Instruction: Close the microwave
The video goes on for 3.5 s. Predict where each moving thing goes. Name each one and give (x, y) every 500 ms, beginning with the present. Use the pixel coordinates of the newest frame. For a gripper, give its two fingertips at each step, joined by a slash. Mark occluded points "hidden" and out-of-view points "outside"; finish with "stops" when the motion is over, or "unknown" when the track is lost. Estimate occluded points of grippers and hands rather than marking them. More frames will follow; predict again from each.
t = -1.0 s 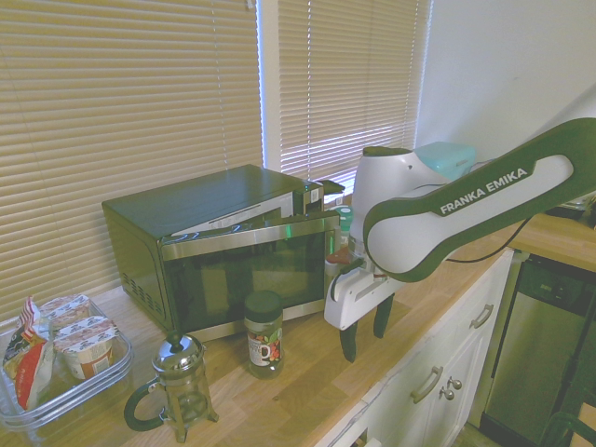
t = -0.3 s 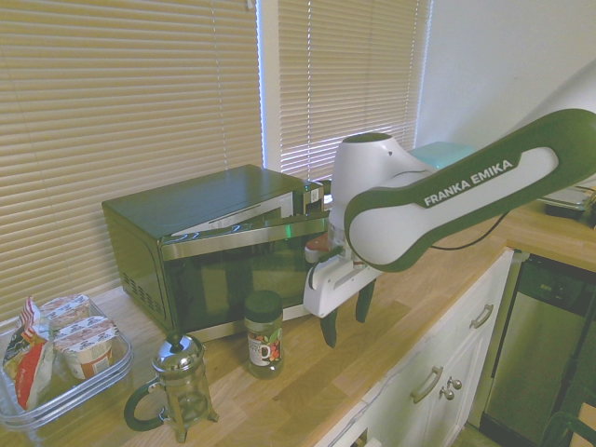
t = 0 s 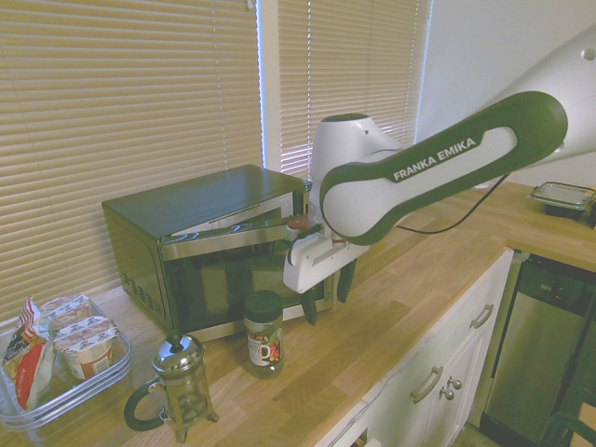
black microwave door: (251, 277) (251, 276) (243, 268) (238, 265) stops
gripper: (339, 299)/(312, 319) (310, 263)/(281, 279) (292, 244)/(263, 257) (284, 235)/(254, 243) (280, 231)/(251, 239) (279, 224)/(250, 231) (297, 229)/(271, 236) (323, 244)/(300, 253)

